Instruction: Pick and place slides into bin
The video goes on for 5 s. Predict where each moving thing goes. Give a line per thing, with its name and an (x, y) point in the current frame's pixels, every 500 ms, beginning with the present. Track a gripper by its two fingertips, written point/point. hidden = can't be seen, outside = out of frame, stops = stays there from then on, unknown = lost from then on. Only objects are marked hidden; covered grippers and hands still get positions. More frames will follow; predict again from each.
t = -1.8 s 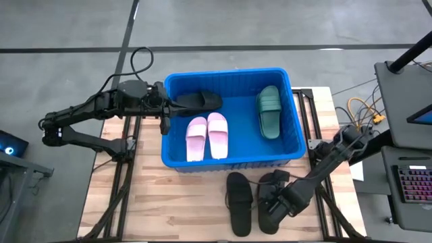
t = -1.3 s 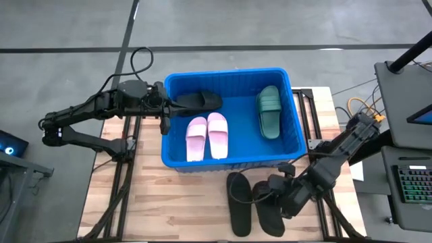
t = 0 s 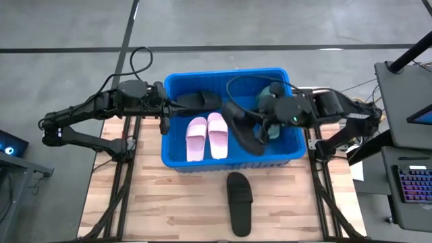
black slide sandal: (243, 128) (244, 102) (245, 109) (245, 114) (244, 115) (243, 116) (243, 117) (244, 119) (243, 120) stops
robot's right gripper: (247, 114)/(247, 114) (248, 88)/(248, 87) (243, 93)/(243, 93) (240, 103)/(240, 103) (240, 103)/(240, 103) (239, 103)/(239, 103) (242, 108)/(242, 108) (243, 114)/(243, 113) (240, 110)/(240, 110) (240, 113)/(240, 108) (241, 116)/(242, 108)

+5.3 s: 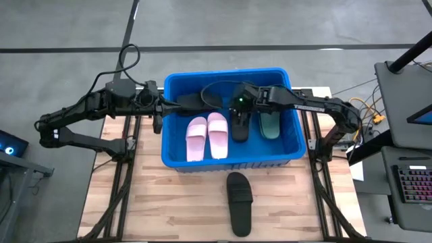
black slide sandal: (240, 204) (240, 204) (240, 204) (240, 204) (240, 204) (239, 203) (238, 202) (244, 205) (243, 205) (241, 166) (238, 118)
robot's right gripper: (233, 109)/(235, 102) (227, 136)/(227, 128) (243, 184)/(240, 171) (249, 205)/(247, 192) (248, 212)/(245, 200) (240, 201)/(239, 191) (237, 196)/(237, 191) (242, 194)/(242, 194) (243, 189)/(243, 188) (242, 154)/(242, 154) (243, 105)/(243, 105)

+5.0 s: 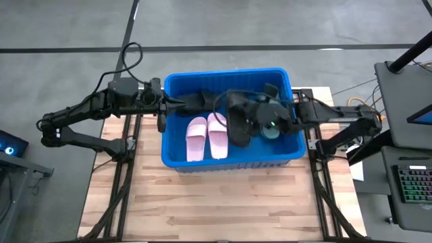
robot's right gripper: (243, 105)/(243, 105) (243, 101)/(243, 100) (242, 101)/(242, 101) (239, 105)/(240, 105) (240, 107)/(240, 104) (242, 109)/(243, 104) (243, 107)/(244, 102) (235, 106)/(236, 102) (228, 125)/(228, 122) (257, 122)/(257, 121) (278, 123)/(278, 123)

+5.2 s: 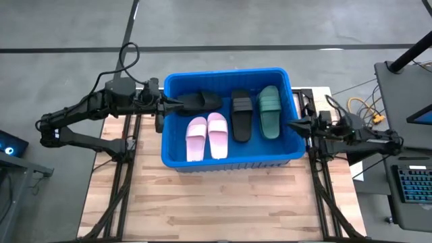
robot's left gripper: (183, 103)/(184, 104) (183, 101)/(183, 102) (186, 96)/(186, 97) (178, 108)/(178, 109) (170, 115)/(170, 116) (167, 131)/(167, 131) (167, 138)/(167, 138) stops
robot's right gripper: (285, 123)/(285, 123) (286, 129)/(286, 129) (286, 130)/(286, 130) (284, 130)/(284, 130) (282, 131)/(282, 131) (282, 130)/(282, 130) (281, 130)/(281, 130) stops

